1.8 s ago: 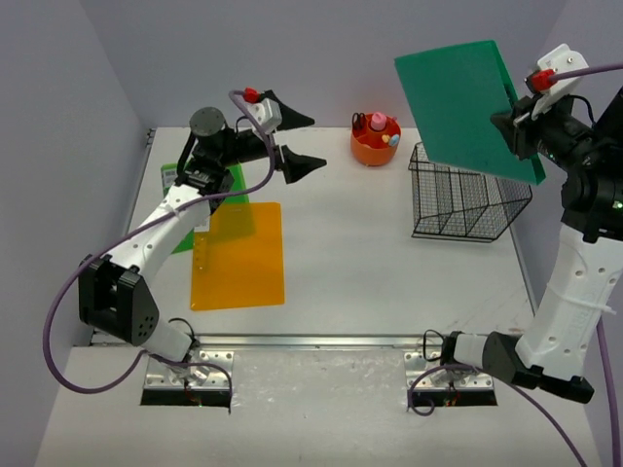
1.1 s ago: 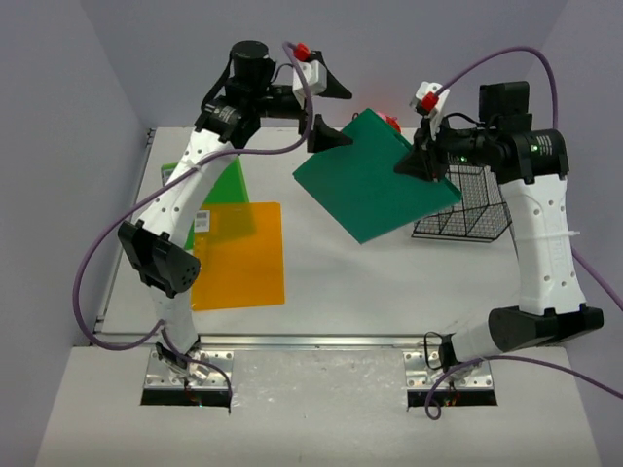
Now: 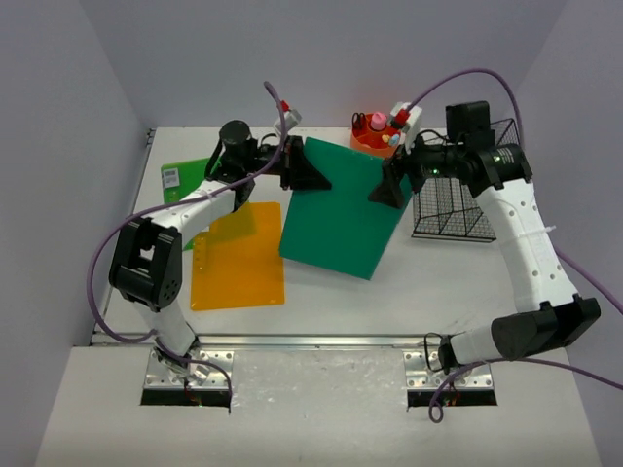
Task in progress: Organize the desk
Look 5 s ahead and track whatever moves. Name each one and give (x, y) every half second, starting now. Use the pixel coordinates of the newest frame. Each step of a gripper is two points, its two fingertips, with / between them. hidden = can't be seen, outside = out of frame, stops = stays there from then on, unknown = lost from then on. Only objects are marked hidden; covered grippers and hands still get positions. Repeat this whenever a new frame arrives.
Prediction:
teal folder: (344, 206) (342, 196) (346, 200) (370, 192) (419, 148) (524, 84) (536, 92) (536, 103) (535, 115) (529, 126) (519, 149)
robot's left gripper: (331, 184)/(331, 184) (322, 172)/(322, 172) (324, 172)/(324, 172) (323, 152)/(323, 170) (281, 118)/(297, 131) (278, 118)/(299, 129) (282, 119)/(303, 132) (283, 122)/(304, 135) (283, 125)/(304, 137) stops
robot's right gripper: (371, 195)/(387, 169) (403, 157)/(416, 151) (372, 166)/(373, 164) (387, 154)/(387, 154) (449, 117)/(449, 117) (565, 57)/(565, 57) (590, 63)/(590, 63) (581, 79)/(581, 79) (573, 93)/(573, 93) (565, 104)/(565, 104) (533, 111)/(572, 120)

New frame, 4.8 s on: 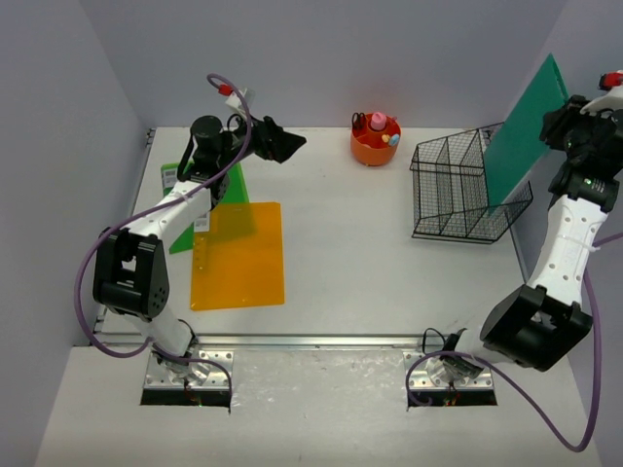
teal folder: (525, 133) (514, 164) stops
orange folder: (237, 256) (237, 256) (237, 256) (237, 256) (239, 256) (254, 256) (257, 254) (257, 239) (233, 166) (221, 137) (211, 119)
robot's left gripper: (283, 127)/(304, 139) (261, 138)/(285, 139) (185, 198)/(208, 183) (190, 239)/(209, 231) (196, 254)/(213, 246) (216, 252)/(221, 247) (227, 253)/(231, 251) (233, 239)/(234, 238) (212, 181)/(212, 180) (199, 145)/(199, 143) (202, 149)/(202, 144)
robot's right gripper: (550, 112)/(561, 114) (540, 73)/(586, 76) (355, 148)/(374, 142) (297, 220)/(309, 224) (282, 244)/(294, 250) (271, 257)/(273, 258) (268, 261)/(268, 261) (263, 237)/(271, 241) (316, 162)/(325, 175) (260, 168)/(272, 187) (252, 157)/(252, 157)

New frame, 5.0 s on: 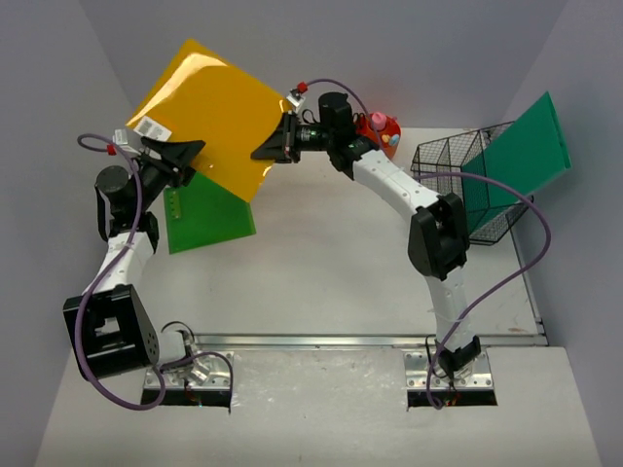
orange folder: (211, 119) (293, 117) (281, 178) (288, 206) (291, 214) (297, 214) (294, 189) (296, 186) (309, 186) (395, 148) (482, 110)
robot's left gripper: (204, 155)/(205, 144) (194, 163)/(217, 171) (225, 149)/(237, 186) (266, 170)/(268, 209) (286, 207)/(286, 217) (275, 208)/(275, 208) (272, 190)/(272, 190) (273, 187)/(273, 187) (270, 173)/(275, 190) (237, 137)/(262, 139) (234, 141)/(262, 139)
robot's right gripper: (252, 157)/(252, 157) (326, 155)/(326, 155) (326, 193)/(326, 193) (336, 202)/(336, 202) (335, 202)/(335, 202) (341, 203)/(351, 174) (367, 175)/(376, 171) (339, 178)/(340, 174) (342, 174)/(343, 173) (407, 145)/(409, 143) (507, 108)/(511, 109)

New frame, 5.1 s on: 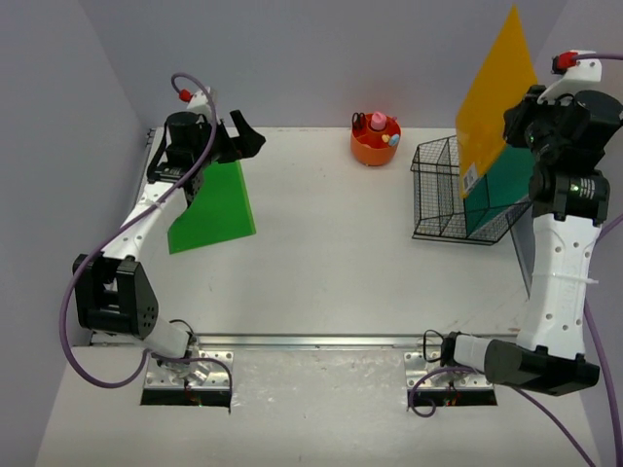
orange folder: (494, 105) (491, 126) (488, 148) (487, 161) stops
bright green folder: (207, 202) (207, 202) (207, 202) (207, 202) (207, 202) (213, 201) (238, 195) (241, 195) (242, 195) (269, 215) (304, 233)
robot's left gripper: (235, 142)/(263, 139) (234, 144)/(263, 141) (231, 147)/(261, 146) (218, 159)/(249, 159) (152, 192)/(180, 178) (162, 215)/(182, 202) (205, 216)/(221, 210) (174, 183)/(192, 175) (190, 157)/(206, 151) (216, 200)/(221, 199) (242, 246)/(247, 245)
robot's right gripper: (509, 110)/(514, 110) (511, 127)/(516, 128) (500, 136)/(504, 137) (484, 147)/(519, 160) (413, 100)/(449, 87) (310, 163)/(330, 164) (298, 188)/(314, 197) (294, 194)/(310, 202) (313, 205)/(329, 214) (322, 213)/(337, 227) (323, 225)/(335, 240)

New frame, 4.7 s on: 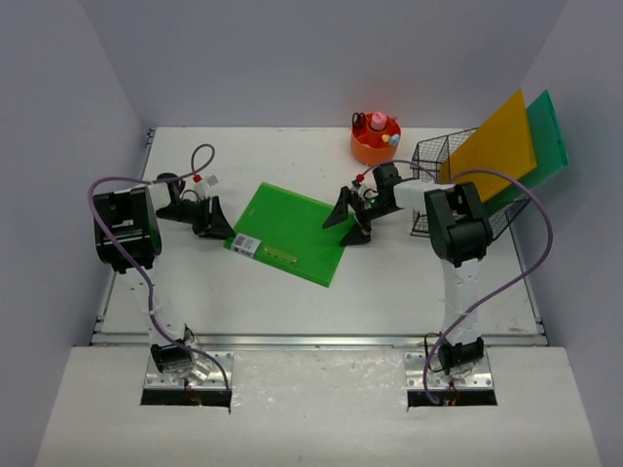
teal folder: (513, 162) (513, 162) (513, 162) (521, 160) (528, 159) stops
orange folder: (487, 161) (487, 161) (487, 161) (494, 161) (501, 161) stops
bright green folder: (291, 233) (315, 234) (327, 232) (324, 228) (318, 225) (310, 225) (299, 219) (295, 218) (293, 220) stops
black wire file rack: (467, 184) (467, 184) (467, 184) (474, 185) (480, 186) stops
robot's left gripper: (230, 236)/(235, 235) (262, 251)/(266, 250) (269, 248)/(269, 248) (264, 235)/(264, 235) (262, 232)/(262, 232) (255, 234)/(255, 234) (252, 237)/(252, 237) (249, 238)/(249, 238) (248, 241)/(248, 241) (248, 241)/(248, 241) (248, 246)/(248, 245)
robot's right gripper: (324, 227)/(339, 244) (317, 225)/(327, 236) (327, 211)/(341, 223) (378, 242)/(397, 254) (354, 263)/(372, 278) (347, 267)/(357, 274) (346, 265)/(351, 266) (333, 214)/(350, 198) (308, 255)/(317, 223) (304, 265)/(306, 233) (303, 249)/(303, 236)

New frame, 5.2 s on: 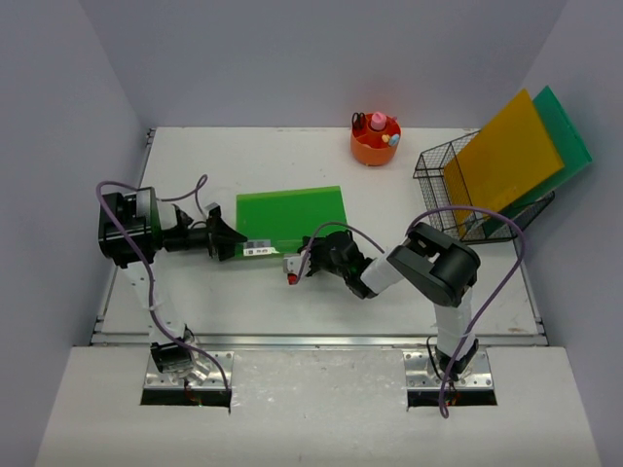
bright green folder: (291, 223) (291, 223) (294, 220) (298, 224) (293, 220) (288, 213) (280, 212) (280, 212) (279, 212) (278, 211) (278, 197)
robot's left gripper: (248, 247)/(247, 240) (202, 191)/(218, 195) (257, 212)/(264, 239) (261, 231)/(265, 251) (261, 240)/(262, 245) (251, 237)/(252, 239) (248, 240)/(249, 241) (248, 241)/(248, 242) (245, 243)/(245, 244) (243, 255)/(243, 256) (234, 218)/(257, 244)
robot's right gripper: (302, 242)/(302, 241) (302, 231)/(302, 229) (302, 237)/(302, 235) (302, 241)/(303, 239) (309, 254)/(320, 224) (340, 222)/(360, 230) (323, 212)/(337, 230) (319, 203)/(335, 222) (312, 209)/(329, 229) (309, 221)/(309, 221) (324, 186)/(324, 186)

